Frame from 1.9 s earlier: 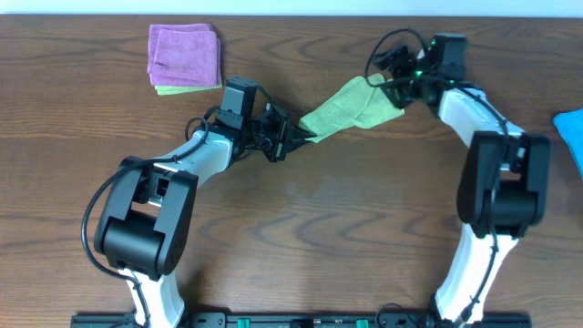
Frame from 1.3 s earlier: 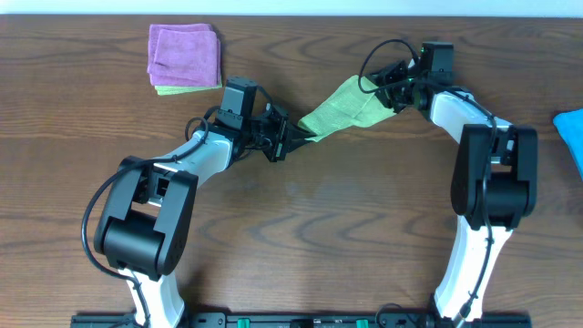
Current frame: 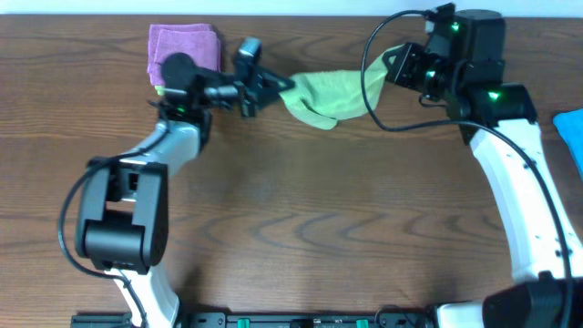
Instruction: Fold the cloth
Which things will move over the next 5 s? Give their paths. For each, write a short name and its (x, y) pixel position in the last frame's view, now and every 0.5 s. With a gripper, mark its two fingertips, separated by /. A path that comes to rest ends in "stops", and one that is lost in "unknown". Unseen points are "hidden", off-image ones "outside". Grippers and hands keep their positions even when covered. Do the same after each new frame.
green cloth: (338, 94) (331, 101) (326, 103) (329, 120) (337, 145) (336, 153) (333, 152) (332, 157) (342, 186) (343, 208) (343, 212)
robot's left gripper: (292, 83)/(292, 83) (290, 89)/(290, 88) (260, 76)/(260, 75) (296, 94)/(296, 87) (305, 113)/(305, 112) (305, 135)/(305, 134) (284, 107)/(284, 107) (285, 154)/(285, 153) (292, 208)/(292, 207) (291, 234)/(291, 233) (304, 230)/(304, 229)
robot's right gripper: (386, 55)/(386, 55) (379, 70)/(379, 70) (386, 35)/(386, 35) (364, 104)/(364, 104) (376, 114)/(376, 114) (381, 103)/(381, 103) (380, 88)/(380, 88) (387, 136)/(387, 136) (395, 210)/(395, 210) (368, 229)/(411, 237) (380, 200)/(380, 200)

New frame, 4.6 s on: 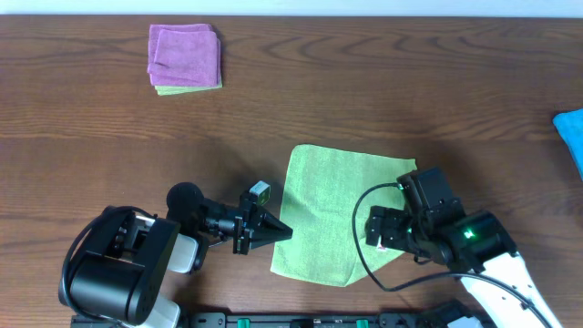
robot's left gripper: (291, 234)/(291, 233) (315, 221)/(316, 219) (331, 183)/(331, 182) (308, 192)/(308, 192) (298, 171)/(300, 171) (299, 157)/(301, 158) (294, 156)/(296, 156) (297, 153)/(298, 153) (316, 161)/(316, 161) (311, 161)/(312, 162) (309, 160)/(310, 160)
robot's right gripper: (368, 226)/(411, 235) (376, 199)/(376, 199) (391, 189)/(391, 189) (391, 189)/(391, 189) (385, 183)/(385, 183) (388, 177)/(388, 177) (384, 161)/(384, 161) (377, 165)/(377, 165) (396, 169)/(396, 169) (416, 177)/(416, 177) (412, 176)/(412, 176)

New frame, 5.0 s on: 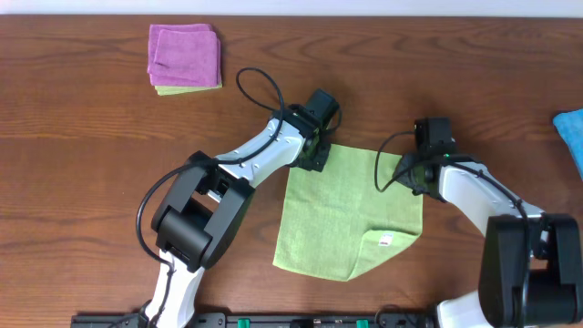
green cloth: (346, 209) (344, 202) (343, 197) (345, 197) (345, 197) (345, 197) (345, 197) (339, 190) (335, 184) (325, 169) (325, 164)
robot's left gripper: (309, 160)/(310, 160) (286, 140)/(287, 141) (285, 133)/(286, 133) (276, 133)/(276, 133) (302, 148)/(303, 148) (310, 163)/(311, 163) (308, 162)/(309, 162) (296, 150)/(297, 151) (298, 143)/(299, 143) (285, 127)/(286, 127) (281, 122)/(282, 122)
robot's right gripper: (412, 176)/(412, 176) (394, 153)/(394, 153) (388, 141)/(388, 141) (393, 136)/(393, 136) (393, 148)/(395, 149) (397, 164)/(397, 164) (395, 162)/(395, 162) (394, 147)/(394, 147) (389, 138)/(389, 138) (386, 125)/(386, 125) (379, 115)/(385, 116)

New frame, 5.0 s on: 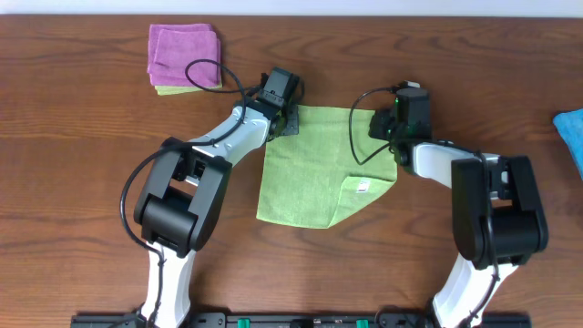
robot's left gripper: (281, 122)/(282, 122) (271, 130)/(284, 130) (266, 127)/(279, 127) (249, 133)/(263, 133) (249, 133)/(262, 133) (249, 130)/(263, 130) (249, 129)/(264, 130) (248, 132)/(263, 132) stops
robot's right gripper: (379, 115)/(385, 116) (354, 115)/(391, 122) (345, 162)/(378, 179) (355, 169)/(370, 186) (343, 185)/(344, 187) (349, 191)/(349, 191) (371, 206)/(371, 206) (380, 218)/(380, 218) (386, 226)/(386, 226) (369, 217)/(400, 229) (381, 234)/(404, 245)

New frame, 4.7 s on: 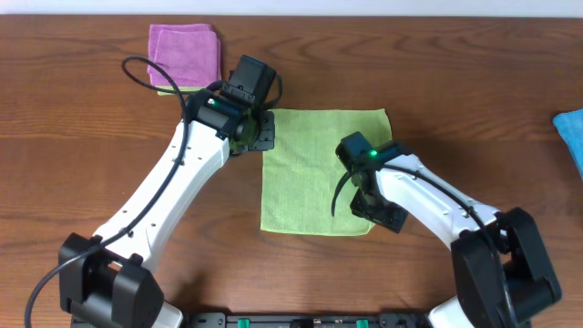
robot's left gripper: (247, 135)/(261, 135) (247, 135)/(261, 136) (223, 179)/(236, 180) (225, 241)/(244, 245) (247, 236)/(268, 238) (252, 227)/(274, 228) (263, 217)/(285, 218) (268, 216)/(289, 216) (268, 217)/(289, 217) (268, 217)/(289, 217) (275, 220)/(281, 219)
robot's right gripper: (373, 217)/(394, 226) (382, 237)/(408, 249) (381, 221)/(417, 236) (372, 256)/(404, 259) (377, 237)/(420, 244) (383, 228)/(422, 239) (382, 229)/(422, 239) (389, 229)/(424, 238) (394, 222)/(416, 233) (386, 214)/(402, 225) (388, 223)/(391, 226)

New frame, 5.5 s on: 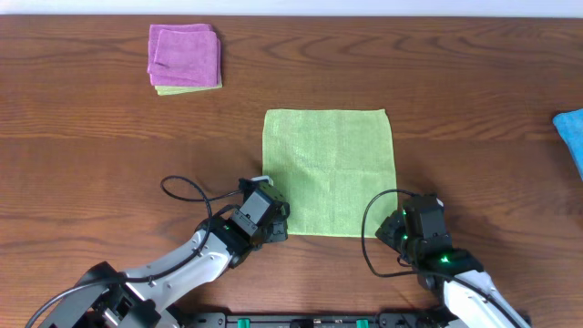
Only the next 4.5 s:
green cloth: (329, 173) (329, 172) (328, 168) (328, 158) (329, 152) (330, 147) (330, 141) (331, 138) stops
robot's left gripper: (278, 220)/(279, 220) (278, 221)/(279, 221) (283, 206)/(284, 206) (279, 190)/(280, 190) (282, 174)/(283, 173) (277, 163)/(278, 163) (276, 154)/(277, 154) (286, 138)/(287, 138) (271, 131)/(272, 131) (276, 124)/(277, 124)
robot's right gripper: (388, 224)/(388, 224) (386, 218)/(386, 218) (385, 203)/(385, 203) (386, 188)/(386, 188) (390, 184)/(390, 184) (390, 176)/(390, 176) (391, 160)/(391, 160) (391, 153)/(391, 153) (386, 134)/(386, 134) (392, 131)/(392, 131)

